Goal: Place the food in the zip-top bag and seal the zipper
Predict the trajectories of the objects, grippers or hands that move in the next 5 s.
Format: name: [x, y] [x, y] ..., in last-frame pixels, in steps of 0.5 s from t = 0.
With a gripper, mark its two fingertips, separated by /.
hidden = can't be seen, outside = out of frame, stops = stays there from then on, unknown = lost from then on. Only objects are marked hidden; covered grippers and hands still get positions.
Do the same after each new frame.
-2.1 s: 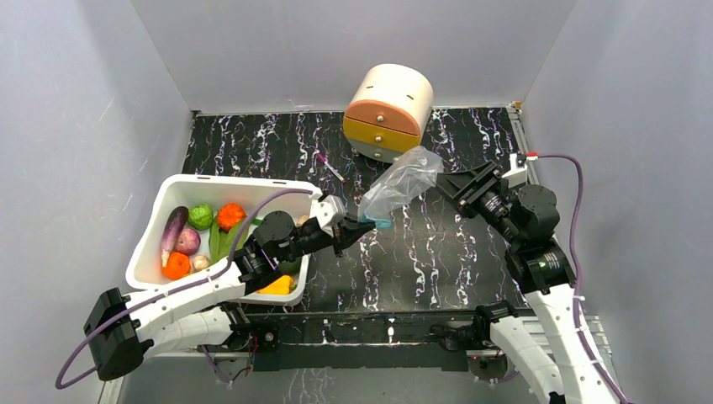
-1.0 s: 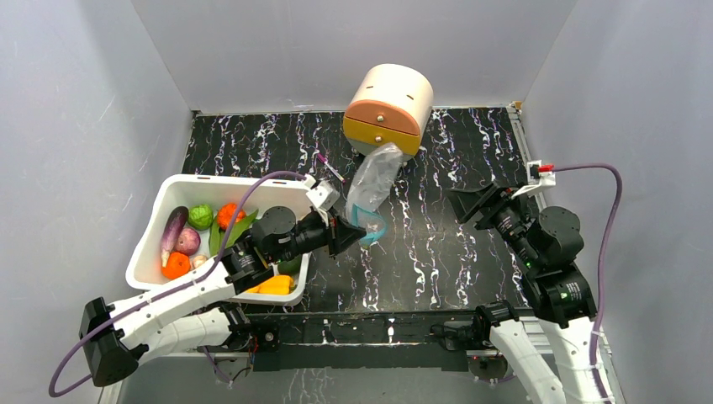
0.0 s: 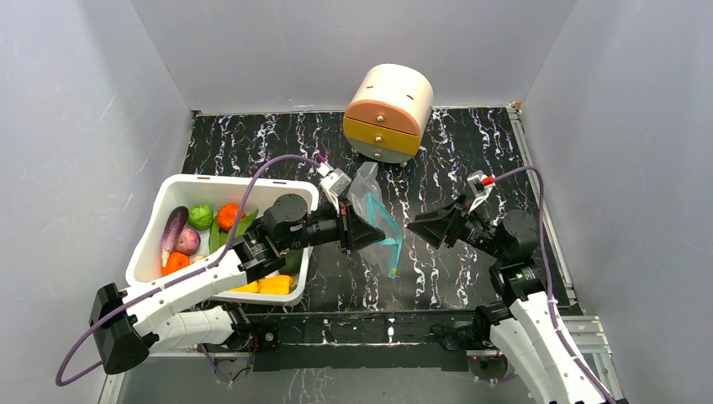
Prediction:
clear zip-top bag with blue zipper: [375, 217] [381, 219] [386, 221] [396, 210] [407, 198] [399, 207] [383, 224] [378, 217] [377, 216] [378, 216] [372, 231]
robot's left gripper: [386, 236]/[386, 236] [392, 237]/[392, 237] [394, 237]/[394, 237] [380, 224]/[391, 235] [358, 203]/[379, 216] [371, 195]/[395, 209] [359, 191]/[384, 203] [348, 185]/[373, 195] [357, 202]/[357, 202] [354, 202]/[354, 202] [362, 209]/[362, 209]
robot's right gripper: [409, 223]/[414, 217] [404, 230]/[408, 224] [402, 229]/[404, 225] [406, 215]/[406, 215] [417, 193]/[417, 193] [403, 201]/[403, 201] [387, 211]/[387, 211] [379, 208]/[379, 208] [381, 211]/[381, 211] [399, 200]/[399, 200] [375, 205]/[385, 207]

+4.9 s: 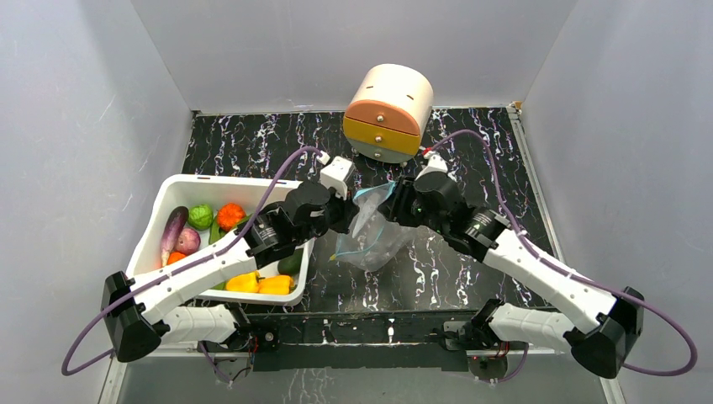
clear zip-top bag with blue zipper: [372, 230] [371, 233] [362, 229] [364, 225] [356, 229] [354, 225] [355, 220] [374, 218] [378, 216] [386, 215] [393, 217]
robot's left gripper: [359, 207]/[359, 207] [361, 209]/[361, 209] [348, 196]/[348, 196] [344, 192]/[344, 192] [347, 201]/[347, 201] [348, 199]/[348, 199] [345, 196]/[345, 196] [337, 204]/[348, 205] [317, 204]/[349, 212] [284, 205]/[319, 211] [262, 207]/[290, 203]
robot's right gripper: [381, 207]/[389, 208] [369, 214]/[382, 218] [381, 219]/[388, 224] [391, 220]/[397, 223] [370, 216]/[382, 219] [366, 220]/[380, 223] [376, 219]/[378, 219] [384, 208]/[384, 208] [387, 210]/[387, 210] [398, 211]/[398, 211] [402, 217]/[402, 217]

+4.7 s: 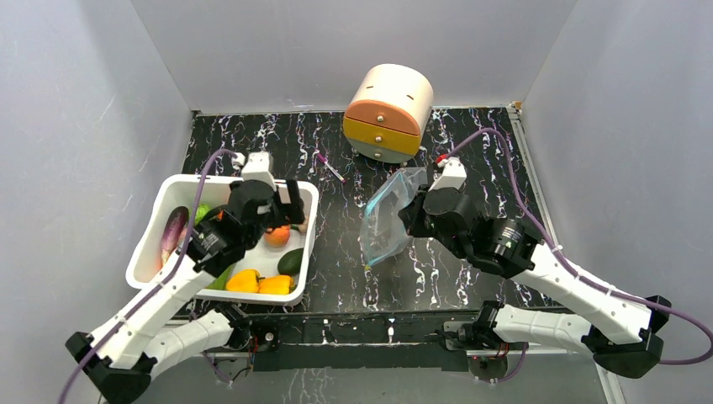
clear zip-top bag with blue zipper: [391, 215] [395, 218] [399, 220] [400, 219] [401, 218] [402, 217] [398, 220] [386, 228] [375, 228] [366, 224] [361, 221]
orange-red peach: [277, 234] [277, 234] [277, 234] [277, 234] [277, 236] [277, 235] [280, 226] [297, 212] [316, 203] [325, 201] [332, 206]
robot's left gripper: [268, 203]/[302, 202] [262, 216]/[286, 211] [263, 221]/[287, 216] [265, 224]/[292, 220] [267, 229]/[291, 226] [267, 230]/[289, 227] [267, 222]/[289, 219] [284, 210]/[303, 209] [307, 197]/[317, 199] [319, 201]/[321, 202] [328, 201]/[326, 202]
robot's right gripper: [401, 213]/[401, 213] [402, 218]/[402, 218] [405, 218]/[405, 218] [404, 219]/[404, 219] [408, 217]/[408, 217] [407, 217]/[407, 217] [405, 218]/[405, 218] [395, 224]/[395, 224] [383, 222]/[383, 222] [373, 214]/[373, 214] [365, 208]/[365, 208]

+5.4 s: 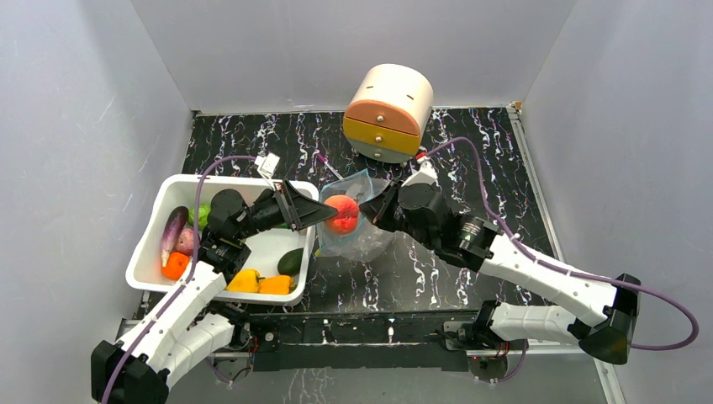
clear zip-top bag with blue zipper: [356, 219] [364, 224] [362, 223] [364, 227] [365, 230] [368, 229] [372, 228] stops
orange-red peach: [341, 214] [336, 215] [357, 230] [363, 236] [368, 241] [365, 239] [369, 238] [390, 239] stops
robot's left gripper: [333, 210]/[337, 210] [327, 211]/[337, 211] [327, 209]/[340, 210] [311, 202]/[328, 211] [332, 216]/[335, 217] [342, 222]/[342, 222] [350, 226]/[350, 226] [352, 224]/[352, 224] [352, 222]/[352, 222] [337, 213]/[349, 215] [296, 200]/[325, 203]
robot's right gripper: [362, 207]/[362, 207] [353, 208]/[353, 208] [359, 211]/[359, 211] [370, 218]/[370, 218] [373, 220]/[373, 220] [394, 215]/[394, 215] [411, 206]/[411, 206] [402, 215]/[408, 216] [400, 223]/[401, 223] stops

